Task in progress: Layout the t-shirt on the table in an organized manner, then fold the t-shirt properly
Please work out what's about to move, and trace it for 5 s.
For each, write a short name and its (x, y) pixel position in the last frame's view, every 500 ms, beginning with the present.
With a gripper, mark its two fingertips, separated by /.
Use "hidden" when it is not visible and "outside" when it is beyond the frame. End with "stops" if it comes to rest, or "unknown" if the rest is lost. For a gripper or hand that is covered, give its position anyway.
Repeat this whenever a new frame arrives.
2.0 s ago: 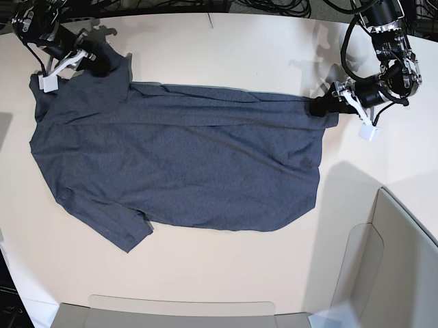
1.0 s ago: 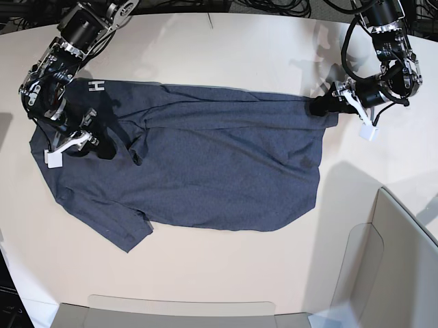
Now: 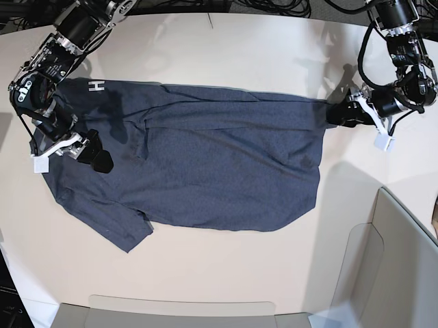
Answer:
navy blue t-shirt: (178, 158) (178, 158) (178, 158) (176, 159) (177, 156) (183, 149) (189, 142) (185, 130) (183, 122) (182, 118) (182, 114)
robot's left gripper: (340, 122)/(330, 119) (347, 135)/(342, 134) (312, 126)/(312, 126) (300, 136)/(300, 136) (304, 116)/(303, 116) (319, 90)/(319, 90) (319, 88)/(319, 88) (319, 84)/(318, 83) (314, 66)/(314, 66) (310, 53)/(309, 53) (306, 38)/(305, 38)
robot's right gripper: (113, 165)/(98, 158) (95, 154)/(76, 149) (49, 125)/(49, 125) (75, 122)/(75, 122) (72, 99)/(72, 99) (71, 77)/(71, 77) (71, 103)/(71, 103) (68, 71)/(68, 71) (64, 67)/(64, 67) (54, 74)/(54, 74) (50, 78)/(50, 78)

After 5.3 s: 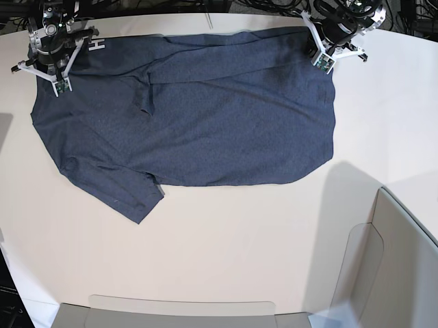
navy blue t-shirt: (183, 111) (180, 108) (179, 104) stops
robot's left gripper: (305, 36)/(305, 35) (305, 36)/(305, 36) (310, 34)/(303, 29) (340, 71)/(332, 66) (378, 140)/(362, 138) (354, 134)/(344, 137) (340, 138)/(327, 140) (326, 143)/(313, 144) (313, 144)/(300, 145) (306, 140)/(305, 140) (306, 140)/(305, 140)
robot's right gripper: (52, 67)/(52, 67) (52, 55)/(52, 55) (31, 82)/(31, 82) (27, 110)/(27, 110) (20, 149)/(13, 147) (49, 166)/(27, 159) (50, 161)/(33, 150) (51, 161)/(34, 150) (55, 160)/(39, 149) (63, 157)/(46, 146) (66, 155)/(49, 144)

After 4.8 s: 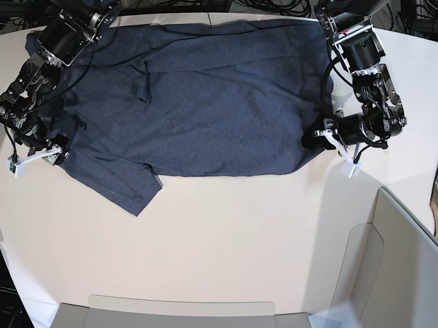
navy blue t-shirt: (179, 102) (179, 102) (179, 102) (179, 102) (179, 102) (179, 102) (179, 102) (180, 101) (183, 94) (182, 80) (180, 76)
robot's left gripper: (306, 140)/(305, 140) (305, 140)/(305, 140) (300, 138)/(300, 138) (300, 138)/(299, 138) (300, 138)/(300, 138) (300, 139)/(300, 139) (300, 139)/(300, 139) (310, 152)/(310, 152) (318, 142)/(317, 142) (319, 113)/(318, 113) (317, 95)/(316, 95)
robot's right gripper: (66, 156)/(49, 145) (64, 157)/(47, 148) (56, 179)/(39, 171) (71, 196)/(59, 185) (99, 185)/(86, 176) (115, 177)/(111, 175) (113, 178)/(113, 178) (95, 185)/(94, 185) (80, 155)/(79, 155) (53, 115)/(53, 115) (57, 94)/(57, 94)

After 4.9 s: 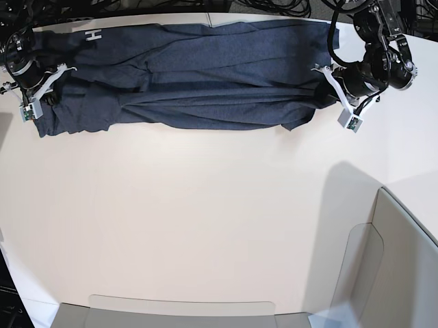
navy blue t-shirt: (181, 77) (178, 72) (177, 68) (177, 68) (179, 69) (183, 69) (183, 69) (183, 69) (181, 69) (173, 70) (150, 69)
robot's left gripper: (317, 97)/(317, 97) (318, 86)/(317, 86) (316, 78)/(315, 78) (317, 73)/(313, 72) (354, 80)/(341, 76) (367, 76)/(352, 74) (362, 77)/(356, 81) (330, 67)/(324, 69) (309, 64)/(303, 65) (291, 74)/(290, 74) (237, 68)/(236, 67)
robot's right gripper: (57, 96)/(56, 96) (54, 86)/(54, 86) (49, 78)/(49, 78) (50, 77)/(49, 77) (56, 81)/(33, 84) (38, 83)/(15, 84) (43, 80)/(21, 80) (44, 80)/(21, 80) (45, 80)/(23, 80) (57, 85)/(34, 86) (49, 91)/(27, 90)

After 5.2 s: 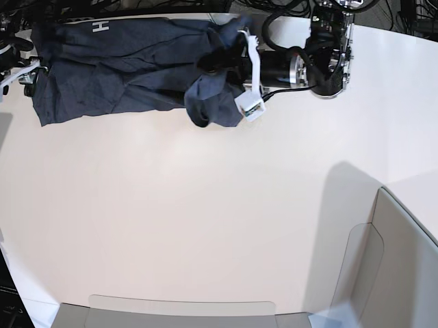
navy blue t-shirt: (140, 69) (135, 69) (129, 68) (126, 68) (126, 67) (127, 67) (127, 67) (128, 67) (129, 67) (130, 68) (132, 70)
robot's left gripper: (202, 68)/(202, 66) (173, 67)/(173, 65) (146, 68)/(145, 66) (134, 69)/(134, 68) (139, 84)/(135, 63) (198, 95)/(198, 94) (223, 87)/(222, 87) (222, 86)/(221, 85) (222, 86)/(221, 85) (224, 83)/(223, 82) (245, 54)/(245, 54)
robot's right gripper: (33, 89)/(12, 86) (14, 82)/outside (16, 81)/outside (16, 81)/outside (20, 78)/outside (21, 84)/(0, 80) (38, 76)/(27, 70) (47, 71)/(38, 65) (62, 73)/(54, 68) (59, 69)/(59, 69) (53, 83)/(52, 83)

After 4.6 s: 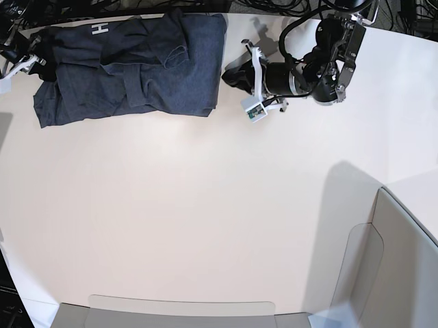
navy blue t-shirt: (130, 68) (133, 71) (159, 77) (189, 84) (201, 86) (203, 86) (202, 86) (199, 85) stops
robot's left gripper: (227, 77)/(226, 77) (245, 55)/(245, 54) (248, 71)/(248, 71) (248, 90)/(248, 90) (233, 99)/(233, 99) (226, 101)/(226, 100) (226, 100)/(226, 100) (226, 102)/(226, 102) stops
robot's right gripper: (59, 72)/(58, 72) (55, 87)/(53, 87) (120, 102)/(119, 103) (186, 90)/(185, 91) (222, 92)/(221, 94) (227, 92)/(226, 94) (233, 93)/(225, 114) (294, 104)/(282, 141) (222, 161)/(197, 189) (139, 121)/(130, 132) (135, 94)/(135, 94)

